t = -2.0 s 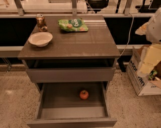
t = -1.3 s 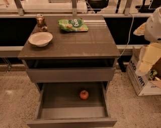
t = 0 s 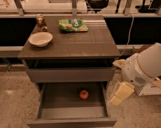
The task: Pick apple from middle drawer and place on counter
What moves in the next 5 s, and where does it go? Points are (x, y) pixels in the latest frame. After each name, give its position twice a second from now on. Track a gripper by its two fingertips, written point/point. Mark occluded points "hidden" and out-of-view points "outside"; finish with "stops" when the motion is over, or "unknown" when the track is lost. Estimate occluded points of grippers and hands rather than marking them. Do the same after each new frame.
robot gripper with yellow fingers: (112, 104)/(113, 63) (103, 110)/(108, 71) (87, 127)/(95, 91) (83, 122)/(92, 90) (81, 118)/(91, 88) (81, 112)/(93, 86) (79, 106)/(92, 84) (77, 105)/(90, 85) (77, 104)/(90, 85) (77, 103)/(89, 86) (77, 100)/(88, 88)

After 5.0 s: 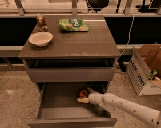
red apple: (84, 95) (84, 95) (86, 92) (92, 89) (100, 82) (105, 71) (104, 56) (102, 48) (100, 44) (100, 42) (99, 40)
robot gripper with yellow fingers: (77, 100)/(88, 88) (79, 98)/(86, 89) (82, 96)/(88, 87) (88, 95)/(92, 82) (97, 89)/(99, 74) (102, 79)/(102, 62) (102, 65)/(100, 47) (100, 55)/(97, 40) (97, 48)/(97, 37) (95, 46)/(99, 36) (94, 43)/(100, 34)

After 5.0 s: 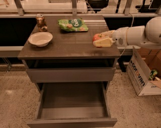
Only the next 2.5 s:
robot gripper with yellow fingers: (94, 43)/(100, 34) (94, 44)/(101, 35) (94, 45)/(101, 36) (93, 46)/(103, 34) (92, 48)/(106, 33) (92, 50)/(107, 32)

